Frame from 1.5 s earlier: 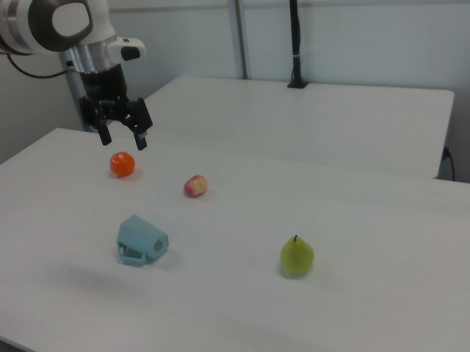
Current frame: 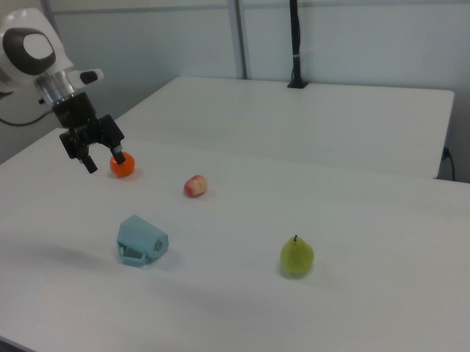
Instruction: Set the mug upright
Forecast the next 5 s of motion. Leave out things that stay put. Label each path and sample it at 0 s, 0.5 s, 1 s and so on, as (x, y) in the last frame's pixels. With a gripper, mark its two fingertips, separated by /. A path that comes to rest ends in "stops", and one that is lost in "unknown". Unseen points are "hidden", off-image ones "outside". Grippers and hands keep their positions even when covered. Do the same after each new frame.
light blue mug: (142, 241) (142, 241) (142, 240) (141, 232) (140, 225) (133, 211) (127, 200) (128, 204) (130, 208) stops
black robot gripper: (93, 172)/(120, 163) (104, 200)/(128, 188) (115, 223)/(135, 209) (127, 219)/(141, 212) (138, 216)/(147, 215) (137, 205)/(145, 205) (132, 193)/(142, 193) (124, 184)/(144, 183) (117, 174)/(146, 173) (111, 157)/(146, 158) (109, 134)/(143, 140)

